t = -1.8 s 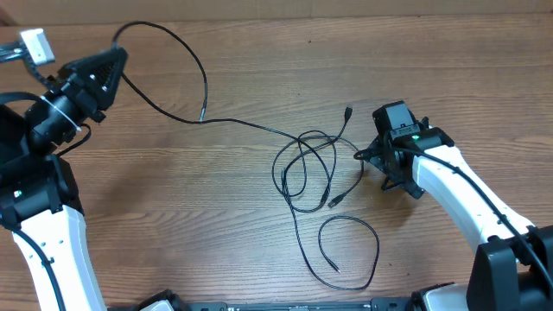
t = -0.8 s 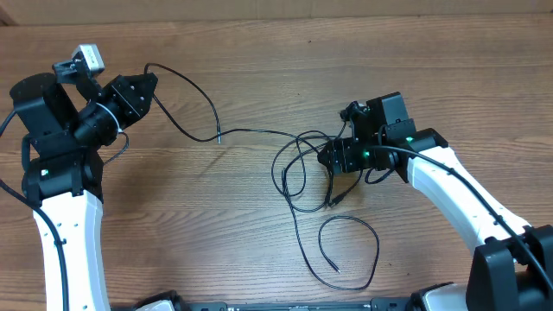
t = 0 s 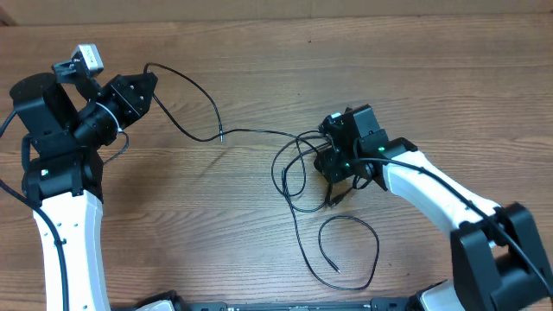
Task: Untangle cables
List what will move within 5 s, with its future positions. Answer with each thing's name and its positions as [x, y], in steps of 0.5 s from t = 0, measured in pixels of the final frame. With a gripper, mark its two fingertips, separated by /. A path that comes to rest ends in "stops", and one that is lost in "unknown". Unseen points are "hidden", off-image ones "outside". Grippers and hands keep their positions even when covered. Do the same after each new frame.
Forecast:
black cable with silver plug: [233, 130] [234, 131] [235, 133] [241, 117] [242, 100] [220, 114] [223, 126] [225, 131] [226, 139] [212, 119] [156, 86]
robot's left gripper: [155, 78]/[155, 78] [155, 78]/[155, 78] [157, 83]/[157, 82] [157, 83]/[157, 83] [171, 86]/[172, 86] [194, 103]/[194, 103] [205, 112]/[206, 112] [207, 113]/[209, 112] [209, 115]/[209, 107] [213, 108]/[213, 108] [165, 50]/[165, 49]
robot's right gripper: [318, 165]/[332, 159] [314, 170]/[324, 165] [315, 173]/[323, 170] [328, 178]/[328, 178] [320, 90]/[320, 90] [235, 102]/[235, 102] [228, 116]/[228, 116] [228, 129]/[228, 129] [226, 126]/[226, 126] [215, 135]/[215, 135] [215, 158]/[245, 141]

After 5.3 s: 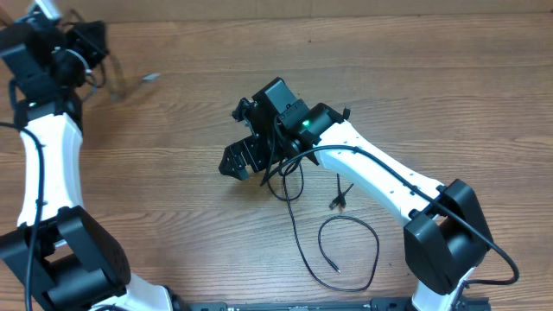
black cable with silver plug: [108, 69] [54, 83] [59, 102] [55, 101] stops
black USB cable: [312, 161] [312, 161] [312, 161] [312, 161] [312, 161] [312, 161] [312, 161] [312, 161] [312, 161] [312, 161] [307, 141]
robot's left gripper: [102, 27]/[103, 25] [43, 47]/[44, 46] [63, 104]/[91, 81] [46, 101]/[82, 75] [27, 68]/[66, 35] [17, 68]/[66, 32] [8, 93]/[64, 56] [83, 148]/[127, 122] [211, 163]/[249, 162] [287, 166]/[323, 179] [307, 168]/[318, 172]
robot's right gripper: [224, 169]/[255, 153] [224, 169]/[255, 154] [224, 169]/[255, 154] [224, 169]/[255, 154] [224, 169]/[255, 154] [224, 169]/[255, 154] [223, 167]/[253, 151] [267, 152]/[300, 145] [364, 122]/[400, 136] [378, 125]/[414, 145] [378, 125]/[414, 144]

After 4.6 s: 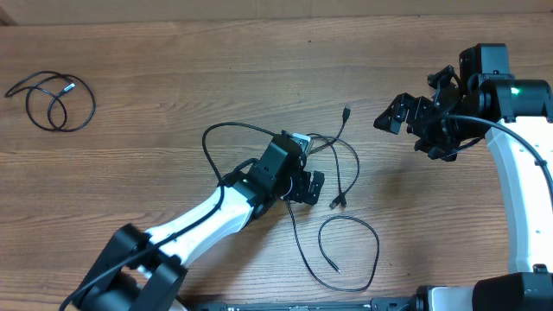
black USB cable: [312, 161] [306, 135] [300, 110] [255, 82] [259, 68] [255, 65] [253, 66] [251, 64] [244, 66] [244, 64] [243, 58]
black cable with slim tip: [327, 221] [324, 211] [321, 201] [282, 188] [278, 193] [274, 195] [271, 196] [271, 197] [270, 196] [270, 196] [287, 197]
robot's left gripper: [286, 169]/[321, 181] [310, 169]/[316, 171] [303, 130]/[303, 130] [241, 55]/[241, 55] [252, 14]/[252, 14] [248, 30]/[248, 30] [252, 16]/[252, 15] [248, 14]/[248, 13] [239, 8]/[239, 7] [238, 7]/[238, 7] outside
robot's right gripper: [378, 125]/[414, 145] [378, 125]/[414, 144] [378, 125]/[414, 144] [378, 125]/[414, 145] [378, 125]/[414, 144] [378, 125]/[414, 144] [378, 111]/[414, 129] [334, 123]/[365, 139] [242, 191]/[267, 175] [211, 179]/[242, 164] [222, 193]/[222, 193]

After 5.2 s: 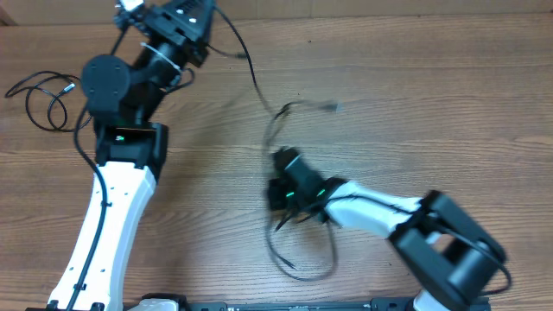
black USB cable: [242, 55] [211, 58] [179, 62] [156, 72] [138, 76] [141, 86] [161, 102] [168, 110] [168, 112] [164, 108] [164, 106]
black cable with slim tip: [298, 197] [335, 201] [371, 203] [398, 198] stops
robot's left gripper: outside outside [85, 1]/[85, 1] [85, 17]/[85, 16] outside outside [175, 55]/[175, 55] [178, 109]/[178, 109] [123, 96]/[132, 94] [125, 98]/[168, 89] [197, 112]/[233, 118]
robot's right gripper: [272, 193]/[272, 193] [387, 163]/[387, 163] [411, 174]/[411, 174] [429, 171]/[436, 177] [401, 158]/[430, 185] stops

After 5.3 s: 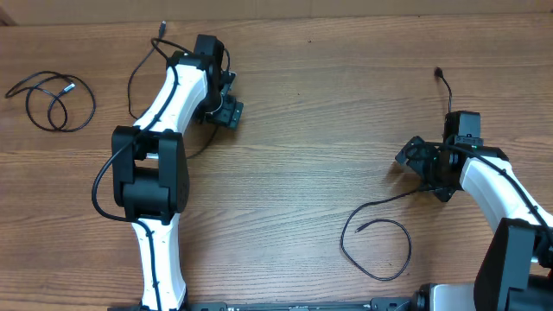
black USB cable: [164, 105] [164, 105] [171, 85] [160, 87] [163, 93] stops
robot's left gripper: [204, 118]/[234, 125] [219, 126]/[220, 126] [206, 49]/[207, 49] [108, 64]/[123, 46] [115, 76]/[146, 48] [198, 80]/[233, 65] [263, 99]/[302, 114] [337, 154]/[353, 192] [361, 182]/[372, 221] [362, 197]/[375, 235] [364, 205]/[374, 235]
robot's right gripper: [400, 157]/[429, 184] [400, 157]/[429, 184] [400, 157]/[429, 184] [400, 157]/[429, 184] [400, 157]/[429, 184] [394, 149]/[421, 175] [462, 135]/[491, 172] [494, 157]/[522, 202] [493, 159]/[520, 204] stops

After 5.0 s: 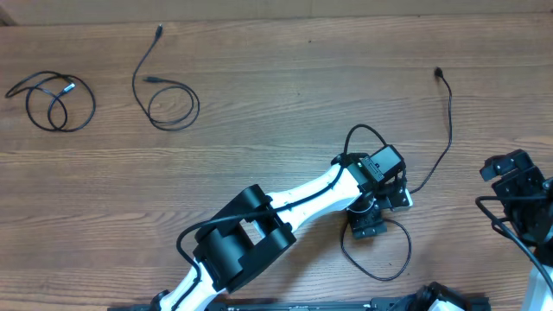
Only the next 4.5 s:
black cable with slim tip: [400, 197] [391, 192] [321, 150] [216, 97] [94, 100] [34, 116] [28, 143] [37, 158] [30, 168] [23, 179]
robot's left gripper: [364, 205]/[374, 235] [355, 202]/[355, 202] [277, 156]/[277, 156] [145, 91]/[145, 91] [34, 112]/[34, 112] outside outside [16, 161]/[16, 160] [13, 196]/[15, 192] [31, 204]/[51, 164]
robot's right gripper: [491, 162]/[519, 207] [489, 165]/[517, 210] [489, 165]/[517, 209] [481, 161]/[507, 204] [467, 155]/[490, 197] [466, 155]/[489, 197] [465, 155]/[488, 197] [466, 154]/[489, 196] [468, 151]/[490, 193] [468, 149]/[490, 191]

